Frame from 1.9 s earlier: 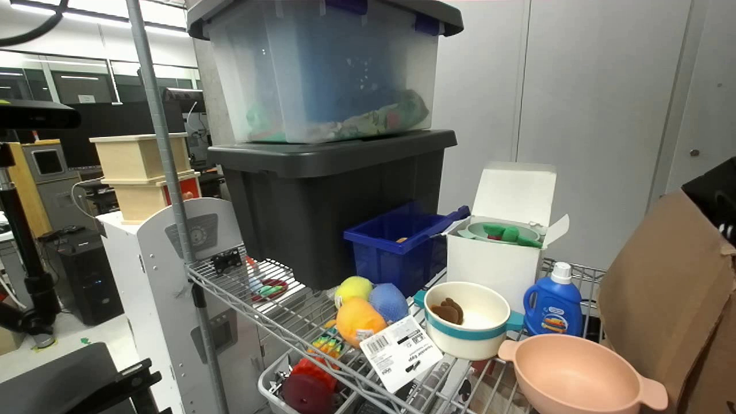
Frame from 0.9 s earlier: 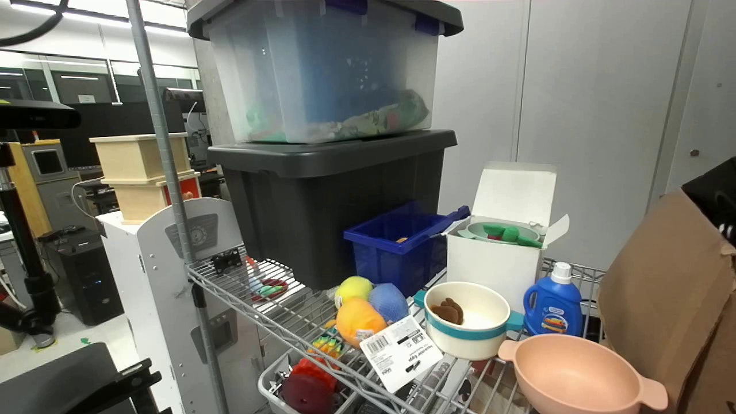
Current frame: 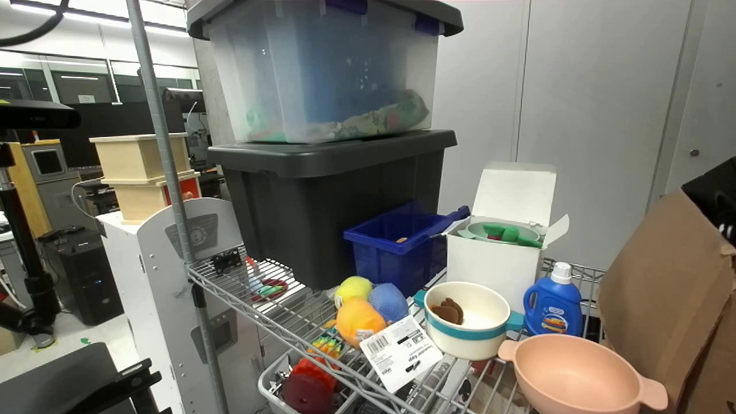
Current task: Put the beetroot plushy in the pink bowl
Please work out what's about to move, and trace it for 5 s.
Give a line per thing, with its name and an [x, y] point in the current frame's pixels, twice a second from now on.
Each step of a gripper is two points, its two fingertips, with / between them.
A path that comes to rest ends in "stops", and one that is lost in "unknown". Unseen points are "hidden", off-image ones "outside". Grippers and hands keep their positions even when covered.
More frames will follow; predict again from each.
gripper: outside outside [17, 164]/outside [52, 149]/[26, 124] [63, 138]/[27, 122] [117, 62]/[66, 75] [208, 33]/[153, 68] [277, 74]/[226, 99] [370, 132]/[319, 138] [419, 210]/[366, 197] [429, 234]/[380, 212]

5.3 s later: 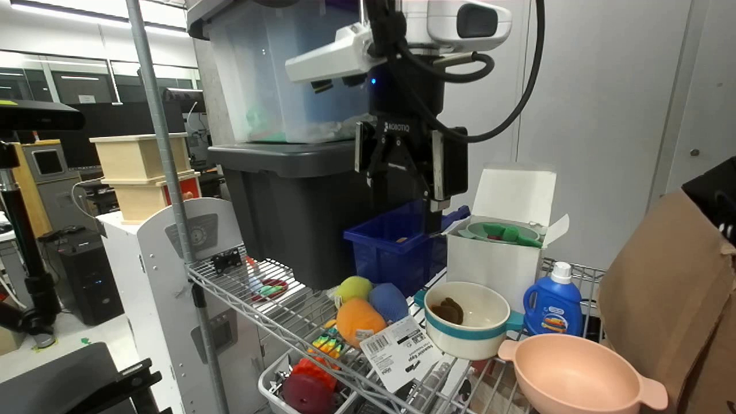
gripper: [430, 232]/[382, 209] [430, 232]/[381, 209] [433, 229]/[384, 208] [434, 229]/[385, 207] [500, 234]/[442, 212] [532, 259]/[476, 236] [551, 237]/[497, 218] [538, 234]/[488, 216] [529, 233]/[480, 216] [535, 247]/[488, 229] [521, 257]/[501, 249]

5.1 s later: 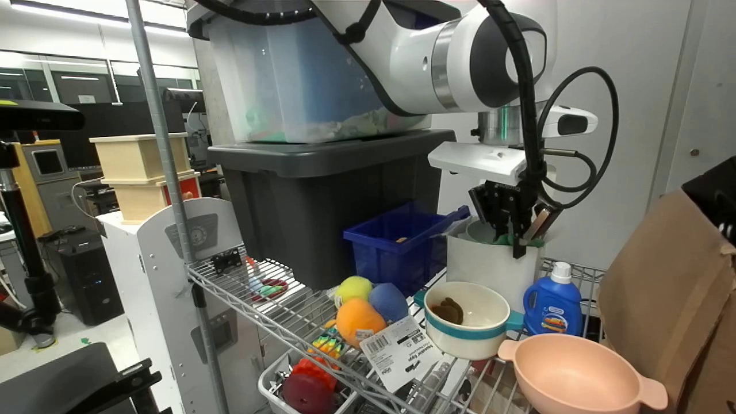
beetroot plushy: [506, 239] [507, 239] [508, 239] [508, 238] [508, 237] [504, 239] [504, 239] [507, 241] [510, 242] [516, 234] [525, 201]
white cardboard box: [496, 245] [488, 246] [484, 247] [484, 247] [483, 246] [477, 248] [477, 249] [480, 249] stops
mint green bowl: [499, 238] [493, 239] [489, 240] [489, 240] [488, 240] [483, 241] [483, 242] [485, 243] stops
white and teal pot: [467, 320] [476, 329] [482, 335] [482, 335] [482, 337] [479, 344] stops
brown and orange plush toy: [447, 313] [458, 321] [465, 327] [465, 327] [465, 329] [462, 335] stops
pink bowl: [577, 377] [578, 384] [578, 388] [578, 388] [579, 388] [581, 394] stops
gripper: [519, 256]/[503, 249] [519, 251]/[515, 249] [520, 248]/[516, 246] [521, 244]/[517, 242] [520, 248]/[516, 247] [515, 249]/[511, 247] [516, 249]/[509, 247] [536, 248]/[499, 235] [526, 245]/[509, 239] [523, 233]/[519, 232] [534, 188]/[530, 187]

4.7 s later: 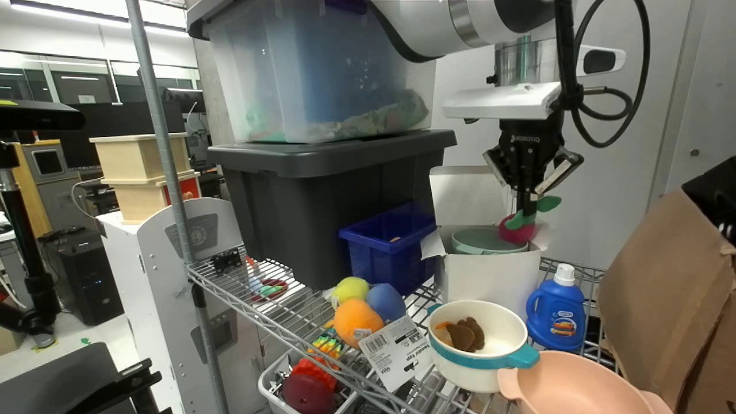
beetroot plushy: [522, 223] [528, 186] [541, 192] [579, 243] [606, 290] [619, 331] [587, 398] [581, 408] stops
gripper: [529, 214]/[525, 213] [533, 173]/[529, 172] [549, 176]/[544, 176] [592, 227]/[586, 226] [627, 274]/[620, 272] [629, 306]/[617, 303] [673, 314]/[589, 292] outside/[596, 271] [730, 263]/[590, 242] [623, 221]/[524, 211] [495, 180]/[430, 178]

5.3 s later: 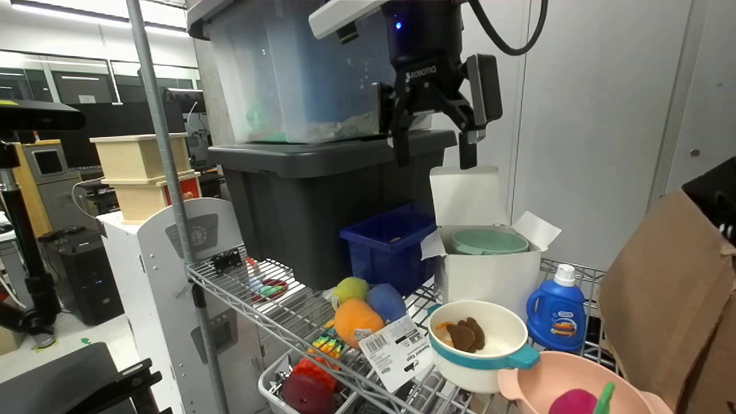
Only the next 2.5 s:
gripper: [468, 168]/[406, 167] [435, 150]/[369, 152] [364, 156]/[296, 156] [271, 173]/[211, 169] [262, 178]/[204, 173] [262, 178]/[204, 173]

